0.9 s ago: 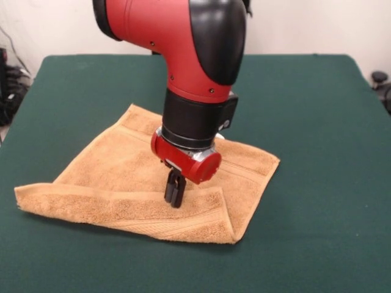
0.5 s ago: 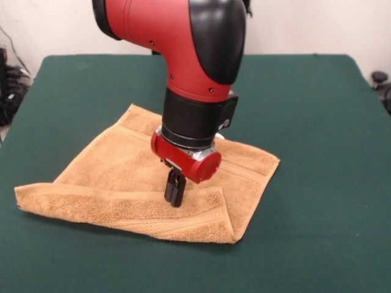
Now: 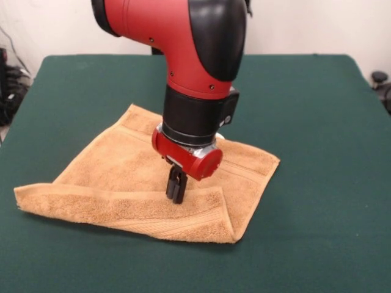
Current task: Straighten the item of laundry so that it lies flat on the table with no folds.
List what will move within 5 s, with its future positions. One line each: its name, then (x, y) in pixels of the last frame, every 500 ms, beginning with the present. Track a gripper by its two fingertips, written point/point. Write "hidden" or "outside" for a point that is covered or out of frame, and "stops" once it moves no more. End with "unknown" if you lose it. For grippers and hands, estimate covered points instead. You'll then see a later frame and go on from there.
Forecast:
orange towel: (154, 179) (154, 179) (154, 179) (154, 179) (154, 179) (154, 179) (154, 182) (156, 193) (160, 210) (162, 212) (163, 212)
gripper: (172, 203)/(172, 203) (174, 199)/(174, 199) (172, 194)/(172, 194) (173, 184)/(173, 184) (179, 186)/(179, 186) (180, 194)/(180, 194) (180, 195)/(180, 195) (179, 201)/(179, 201) (179, 224)/(179, 224) (184, 250)/(184, 250) (191, 265)/(191, 265)

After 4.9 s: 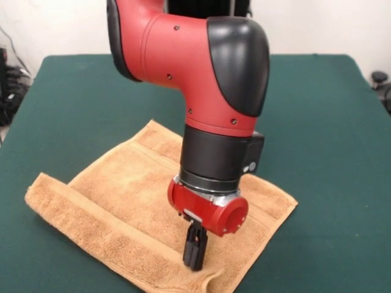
gripper: (190, 270)/(190, 270) (149, 277)/(149, 277) (97, 271)/(97, 271) (112, 247)/(112, 247) (129, 241)/(117, 227) (114, 273)/(99, 255) (119, 277)/(103, 259) (127, 275)/(110, 258) (176, 263)/(157, 246) (261, 237)/(234, 222) (265, 232)/(236, 217)

